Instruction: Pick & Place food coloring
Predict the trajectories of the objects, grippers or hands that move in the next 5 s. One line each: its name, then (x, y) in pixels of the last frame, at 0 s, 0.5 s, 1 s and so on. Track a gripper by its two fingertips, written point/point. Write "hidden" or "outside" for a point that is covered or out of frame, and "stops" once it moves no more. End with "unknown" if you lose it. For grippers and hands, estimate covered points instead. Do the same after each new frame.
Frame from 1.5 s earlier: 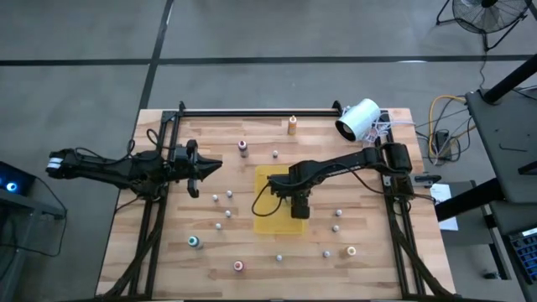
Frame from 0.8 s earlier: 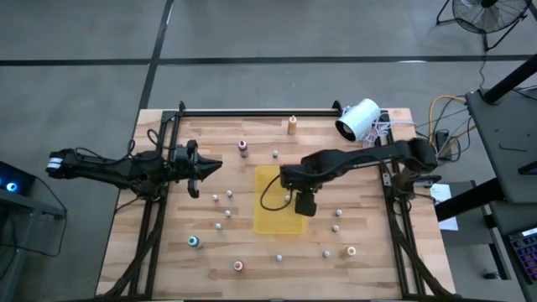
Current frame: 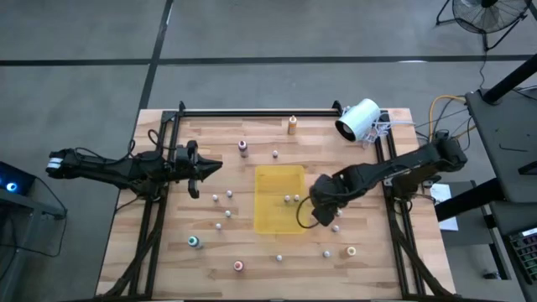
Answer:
robot's right gripper: (327, 209)/(332, 203) (338, 215)/(344, 211) (339, 216)/(346, 213) (337, 214)/(347, 211) (333, 212)/(343, 210) (335, 212)/(344, 211) (336, 213)/(342, 212) (337, 213)/(340, 212) (331, 210)/(334, 209) (320, 196)/(321, 194) (303, 195)/(303, 193)

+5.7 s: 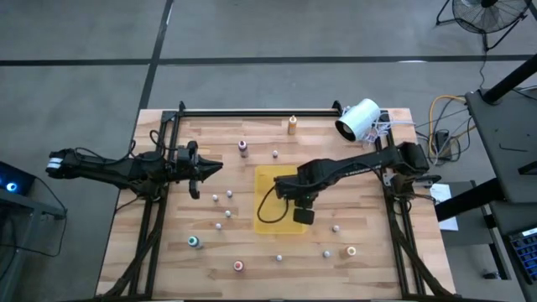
robot's right gripper: (300, 203)/(301, 200) (300, 208)/(300, 205) (296, 209)/(296, 207) (298, 209)/(298, 207) (298, 209)/(298, 206) (298, 208)/(298, 206) (298, 210)/(298, 204) (297, 209)/(297, 204) (296, 207)/(296, 202) (302, 207)/(303, 201) (317, 212)/(318, 206)

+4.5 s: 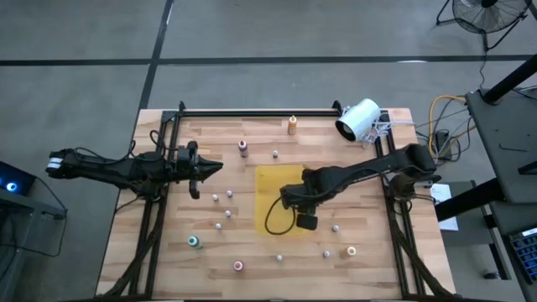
robot's right gripper: (302, 207)/(303, 201) (317, 212)/(318, 206) (338, 223)/(336, 214) (341, 230)/(337, 219) (338, 237)/(334, 226) (339, 233)/(336, 221) (340, 237)/(336, 225) (342, 232)/(340, 220) (336, 228)/(343, 219) (334, 228)/(343, 222) (330, 233)/(339, 227)

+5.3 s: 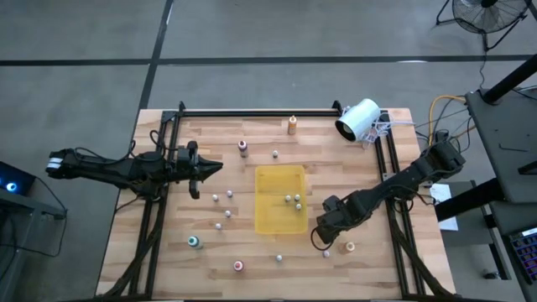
robot's right gripper: (331, 231)/(340, 225) (331, 231)/(340, 225) (332, 231)/(341, 225) (331, 232)/(340, 226) (333, 230)/(338, 227) (335, 228)/(337, 226) (323, 223)/(324, 220) (309, 217)/(310, 214) (300, 210)/(299, 207) (299, 206)/(296, 205) (294, 206)/(291, 206)

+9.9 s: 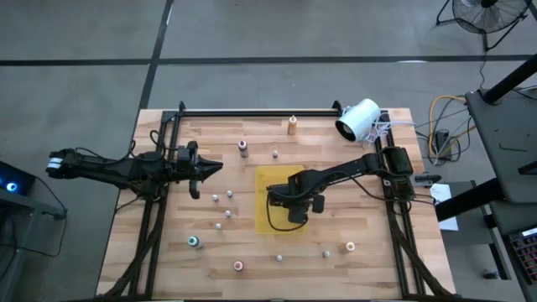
robot's right gripper: (295, 207)/(290, 207) (293, 207)/(288, 206) (292, 207)/(287, 206) (294, 207)/(289, 206) (295, 207)/(289, 205) (294, 205)/(289, 204) (293, 202)/(287, 199) (292, 216)/(289, 211) (304, 246)/(300, 241) (316, 246)/(314, 239) (328, 253)/(325, 244)

